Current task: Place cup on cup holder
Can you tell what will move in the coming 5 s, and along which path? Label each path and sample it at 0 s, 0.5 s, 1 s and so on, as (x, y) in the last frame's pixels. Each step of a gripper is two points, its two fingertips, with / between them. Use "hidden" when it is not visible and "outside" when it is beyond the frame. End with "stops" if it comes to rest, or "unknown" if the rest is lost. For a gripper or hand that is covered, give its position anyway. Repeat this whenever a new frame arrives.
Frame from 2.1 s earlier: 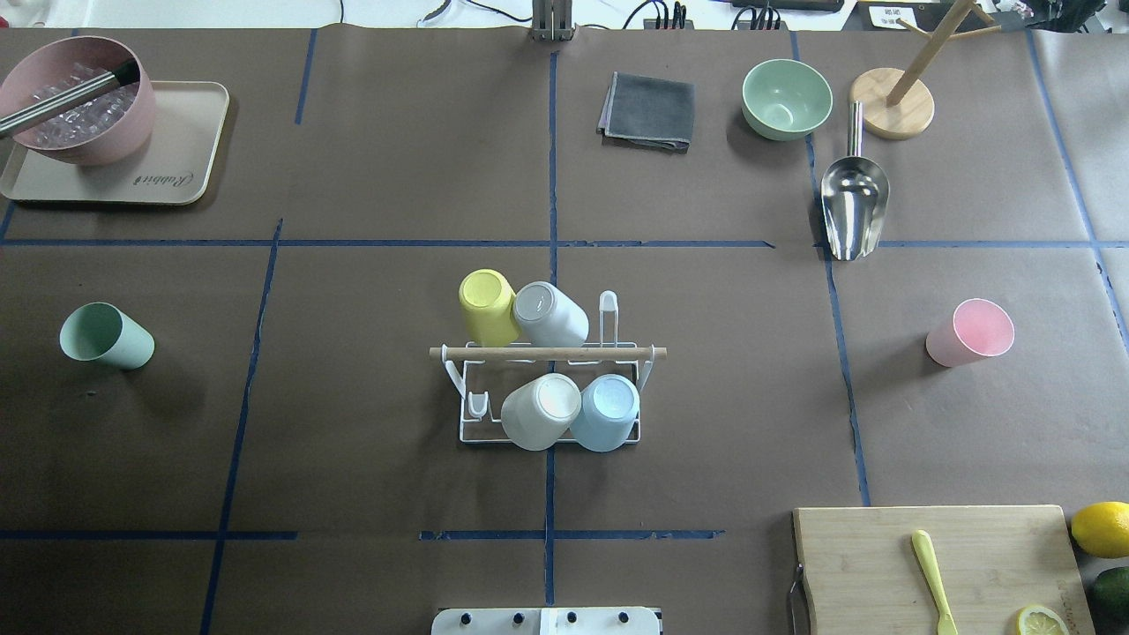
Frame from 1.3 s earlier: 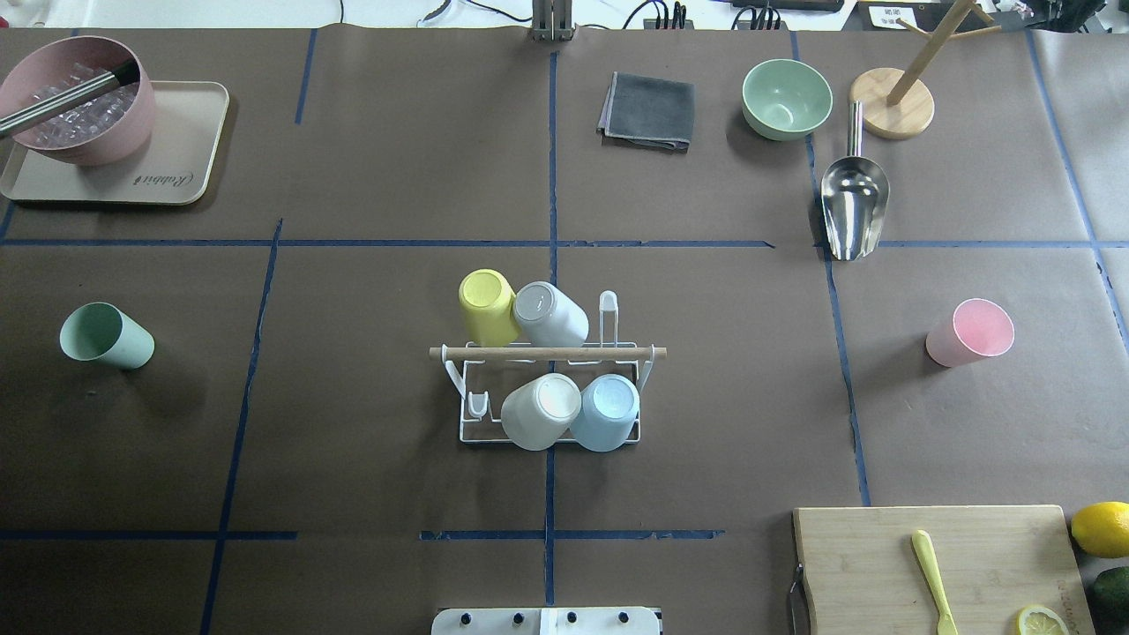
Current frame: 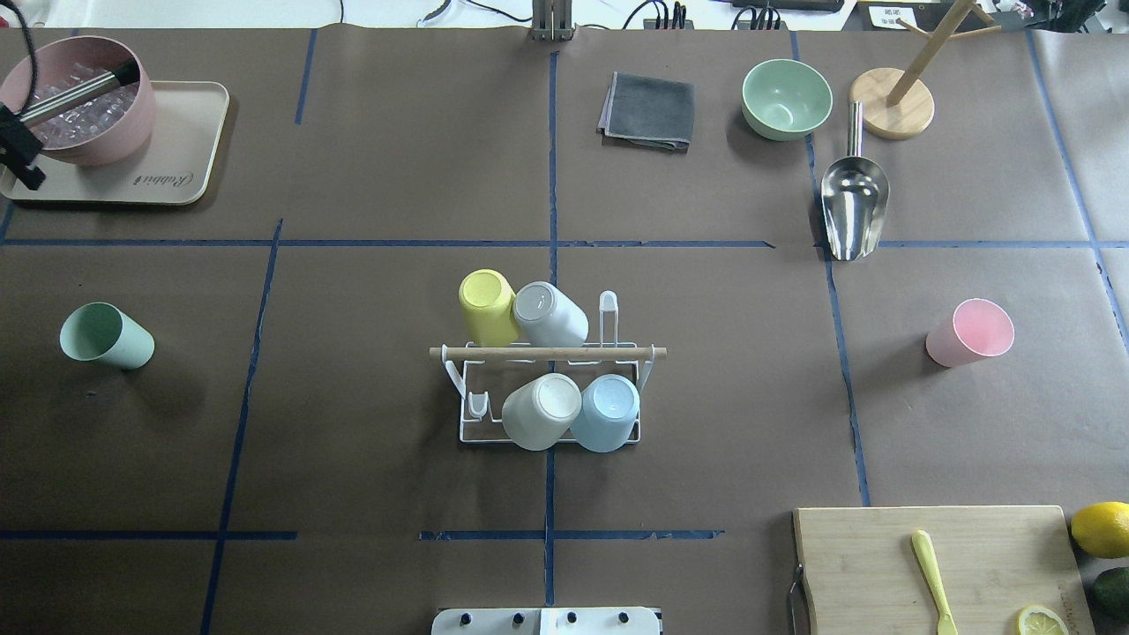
pink cup: (970, 332) (970, 332) (970, 332) (970, 332) (970, 332) (970, 332) (971, 331) (973, 331) (976, 330) (980, 327) (986, 307)
robot's left gripper: outside/(31, 186) (76, 230)/(148, 251) (105, 255)/(169, 282) (113, 239)/(164, 272) (103, 258)/(154, 288) (95, 285)/(148, 312) (93, 305)/(148, 330) (87, 317)/(144, 339) (83, 330)/(142, 350) (84, 336)/(143, 355) (90, 350)/(134, 363)
robot's right gripper: outside (1110, 244)/outside (1064, 234)/outside (1011, 238)/(1074, 239) (960, 266)/(1020, 268) (938, 288)/(997, 289) (924, 308)/(983, 307) (922, 328)/(980, 327) (925, 340)/(983, 337) (937, 350)/(981, 348) (943, 335)/(987, 332)

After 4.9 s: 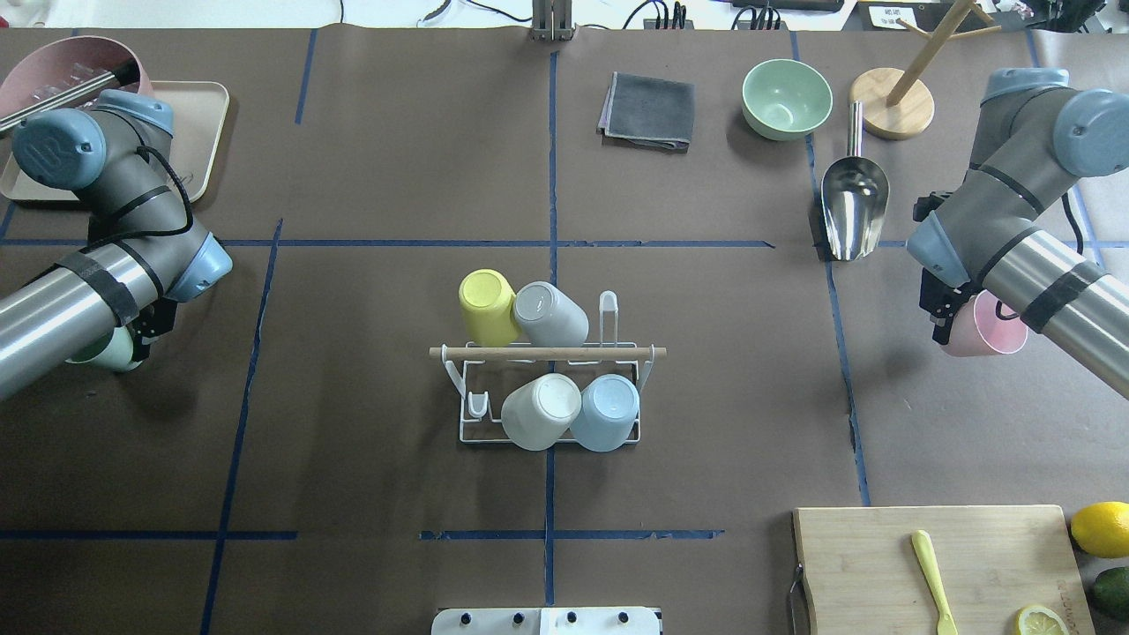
mint green cup: (101, 339) (104, 338) (127, 295) (168, 223) (258, 199) (292, 196) (325, 193) (346, 197) (361, 204) (375, 211) (404, 281)
pink cup: (984, 323) (986, 267) (976, 212) (959, 183) (930, 155) (907, 120) (885, 86) (839, 82) (783, 90) (728, 98) (689, 124)
robot's left gripper: (87, 343)/(138, 360) (93, 350)/(139, 362) (123, 301)/(166, 315) (176, 213)/(208, 238) (270, 190)/(291, 222) (350, 185)/(364, 223) (348, 181)/(362, 221) (375, 155)/(393, 193) (397, 146)/(408, 194) (398, 182)/(407, 235) (433, 227)/(448, 283)
robot's right gripper: (942, 344)/(985, 341) (940, 284)/(983, 279) (921, 231)/(959, 221) (911, 197)/(944, 179) (881, 172)/(909, 152) (871, 140)/(893, 116) (844, 107)/(861, 77) (818, 75)/(832, 37) (776, 56)/(795, 20) (688, 91)/(710, 56) (643, 140)/(668, 96)

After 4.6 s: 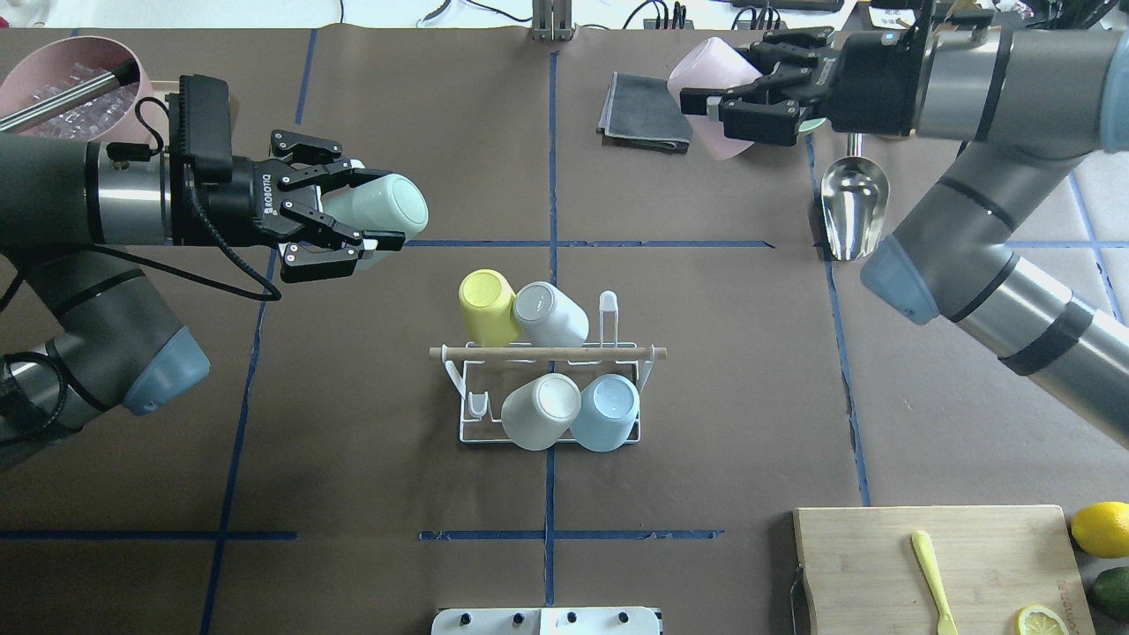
mint green cup: (378, 212) (408, 292) (439, 372) (450, 381) (462, 389) (476, 392) (481, 391) (479, 390) (476, 390) (476, 409) (475, 415)
pink cup: (720, 99) (684, 128) (647, 157) (612, 203) (586, 246) (585, 270) (590, 284) (594, 301) (607, 310) stops
robot's left gripper: (398, 186)/(408, 239) (443, 239)/(459, 296) (457, 336)/(474, 395) (457, 348)/(476, 408) (479, 354)/(498, 413) (490, 357)/(509, 414) (496, 355)/(515, 412) (492, 356)/(511, 412) (488, 356)/(507, 410) (470, 345)/(498, 421) (467, 334)/(496, 412)
robot's right gripper: (679, 101)/(701, 65) (638, 145)/(663, 99) (607, 184)/(632, 132) (565, 230)/(588, 178) (551, 270)/(573, 219) (552, 290)/(573, 240) (558, 311)/(578, 260) (565, 319)/(583, 267) (579, 313)/(605, 241) (597, 255)/(623, 184) (627, 186)/(657, 122)

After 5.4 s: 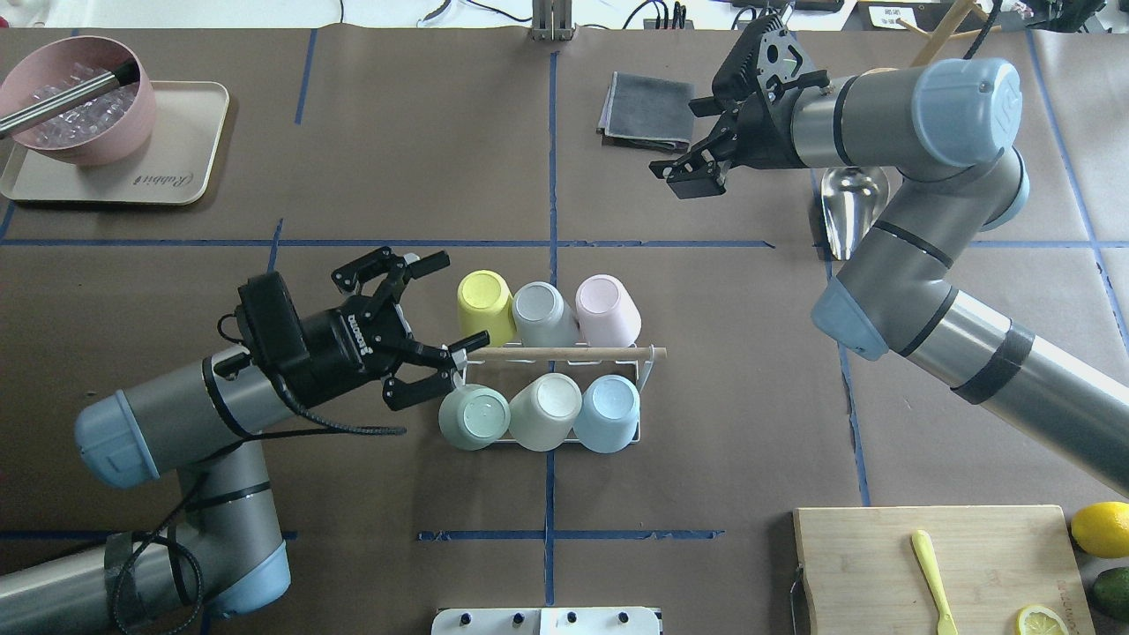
robot's left gripper: (453, 261)/(490, 334) (403, 142)/(454, 198) (290, 74)/(344, 120) (178, 154)/(241, 187) (90, 237)/(151, 261) outside/(40, 270) outside outside outside outside outside
robot's right gripper: (654, 170)/(690, 114) (692, 179)/(735, 130) (744, 196)/(792, 154) (785, 221)/(837, 183) (829, 229)/(883, 197) (967, 216)/(1029, 201) outside outside outside outside outside

